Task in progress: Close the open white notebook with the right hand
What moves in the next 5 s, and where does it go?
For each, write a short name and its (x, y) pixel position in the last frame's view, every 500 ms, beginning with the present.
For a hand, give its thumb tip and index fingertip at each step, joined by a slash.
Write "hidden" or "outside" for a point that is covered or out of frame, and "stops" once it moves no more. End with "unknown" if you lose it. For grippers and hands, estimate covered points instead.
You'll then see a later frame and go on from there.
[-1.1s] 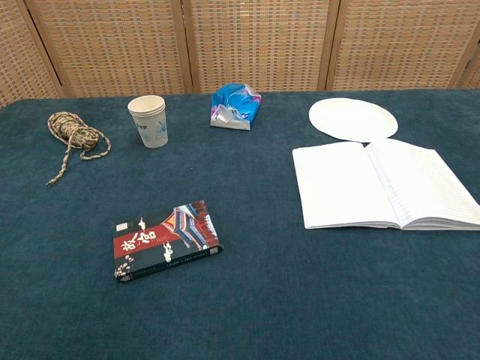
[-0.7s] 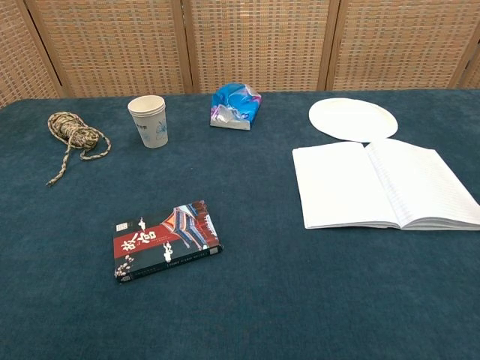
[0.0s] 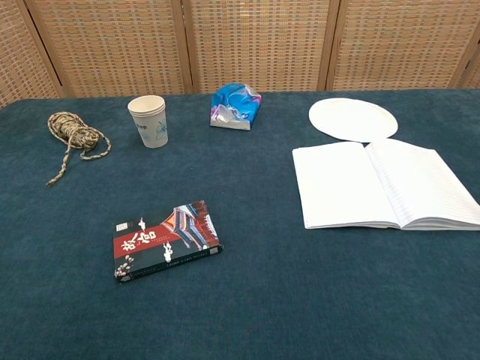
white notebook with yellow spine: (385, 187) (385, 187) (385, 187) (385, 187) (385, 187) (385, 187) (385, 187) (388, 173) (397, 168) (410, 164) (421, 160)
right robot hand: outside outside (403, 206)/(364, 123) (362, 217)/(326, 139) (348, 231)/(316, 156) (347, 233)/(316, 160) (346, 232)/(318, 160) (347, 197)/(323, 152) (363, 177)/(342, 136) (390, 177)/(375, 125) (424, 167)/(411, 104)

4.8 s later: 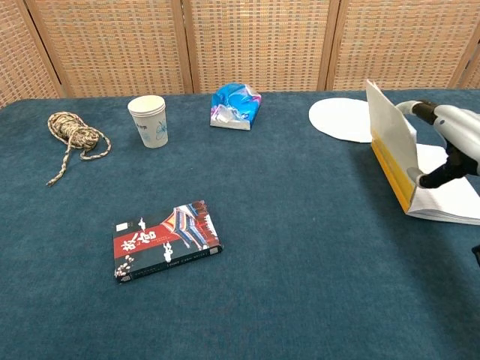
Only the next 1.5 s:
white notebook with yellow spine: (417, 163) (430, 155) (439, 179) (439, 179)
right robot hand: (410, 172)/(396, 109) (450, 158)/(442, 94) (476, 161)/(468, 95) (478, 166)/(476, 98)

